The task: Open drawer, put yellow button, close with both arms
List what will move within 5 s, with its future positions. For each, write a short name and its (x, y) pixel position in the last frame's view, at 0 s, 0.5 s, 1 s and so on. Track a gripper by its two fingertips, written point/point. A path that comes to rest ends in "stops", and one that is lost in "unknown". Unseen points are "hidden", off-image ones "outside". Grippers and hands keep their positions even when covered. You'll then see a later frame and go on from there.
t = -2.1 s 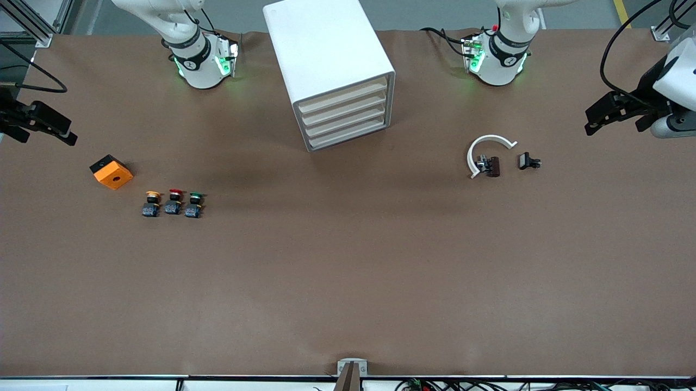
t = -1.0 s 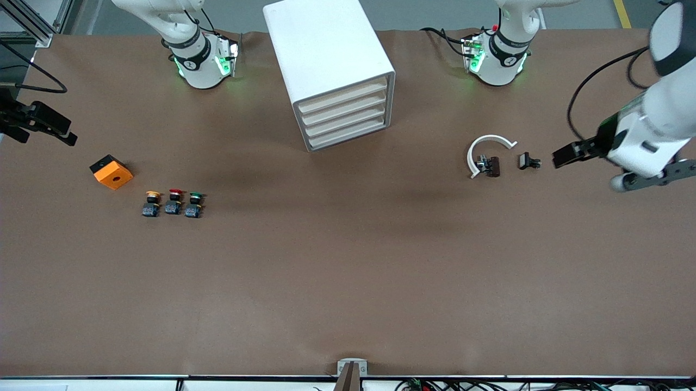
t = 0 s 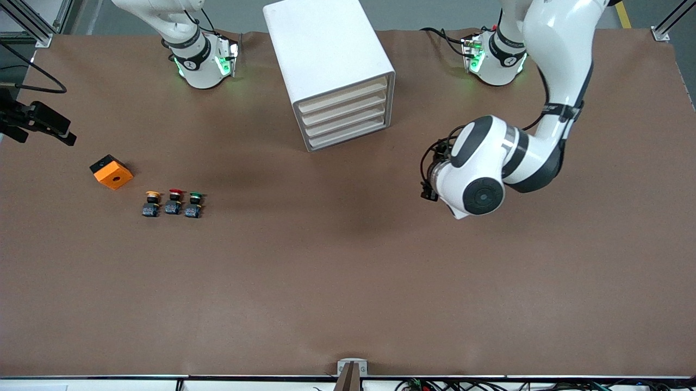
yellow push button: (151, 204) (151, 204) (151, 204) (151, 204) (151, 204) (151, 204) (151, 204) (151, 204) (149, 202) (131, 188) (172, 152)
white cabinet drawer: (333, 64) (333, 64) (333, 64) (333, 64) (333, 64) (333, 64) (333, 64) (335, 70) (347, 100) (354, 118) (355, 118)
robot's left gripper: (425, 182)/(434, 151) (387, 156)/(393, 127) (371, 146)/(371, 121) (362, 130)/(361, 108) (354, 107)/(353, 90) (353, 100)/(352, 93) (352, 96)/(351, 93) (355, 103)/(354, 100) (368, 128)/(367, 125) (376, 148)/(375, 144) (382, 169)/(380, 150)
robot's right gripper: (28, 139)/(72, 142) (28, 134)/(72, 138) (33, 143)/(75, 144) (64, 183)/(100, 183) (101, 202)/(132, 202) (125, 209)/(153, 208) (130, 208)/(157, 208) (138, 207)/(156, 206) (143, 204)/(155, 203) (127, 192)/(141, 191) (135, 159)/(151, 161)

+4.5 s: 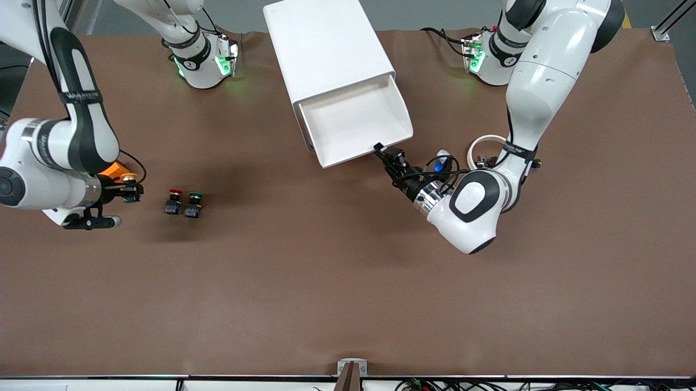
yellow push button: (130, 188) (174, 151) (218, 114) (289, 96) (333, 106) (347, 118) (353, 122) (356, 124) (356, 124) (352, 117) (347, 108)
white cabinet drawer: (355, 118) (355, 118) (355, 118) (355, 118) (355, 118) (355, 118) (355, 118) (355, 118) (355, 118) (352, 112) (342, 89)
robot's left gripper: (376, 149)/(375, 145) (382, 170)/(381, 150) (415, 202)/(418, 173) (463, 222)/(468, 189) (503, 242)/(509, 209) (505, 241)/(527, 213) (464, 221)/(497, 204) (422, 206)/(454, 196) (393, 181)/(424, 172) (371, 158)/(400, 149) (353, 128)/(383, 120)
robot's right gripper: (126, 191)/(140, 190) (137, 157)/(153, 160) (206, 115)/(221, 124) (291, 94)/(301, 107) (335, 107)/(342, 121) (347, 113)/(354, 126) (350, 118)/(357, 131) (348, 111)/(362, 136) (319, 90)/(338, 121) (231, 95)/(262, 118) (147, 129)/(181, 141)

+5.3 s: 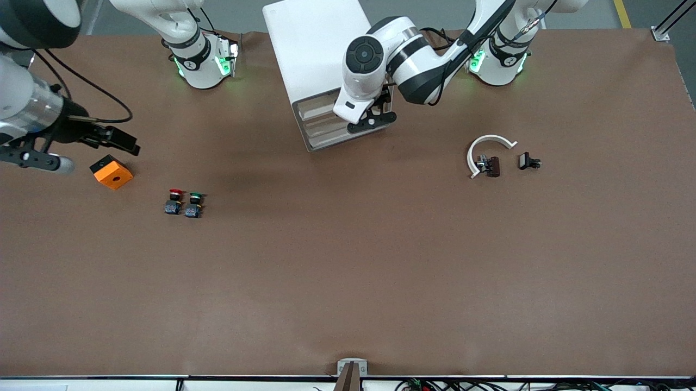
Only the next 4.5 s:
robot's left gripper: (347, 114)/(376, 106) (346, 113)/(375, 105) (405, 181)/(434, 166) (492, 223)/(522, 207) (568, 227)/(603, 214) (609, 189)/(653, 178) (601, 140)/(649, 135) (591, 118)/(638, 117) (591, 123)/(638, 121) (595, 127)/(642, 125)
robot's right gripper: (101, 144)/(137, 151) (68, 147)/(106, 151) (45, 140)/(87, 143) (31, 134)/(75, 137) stops

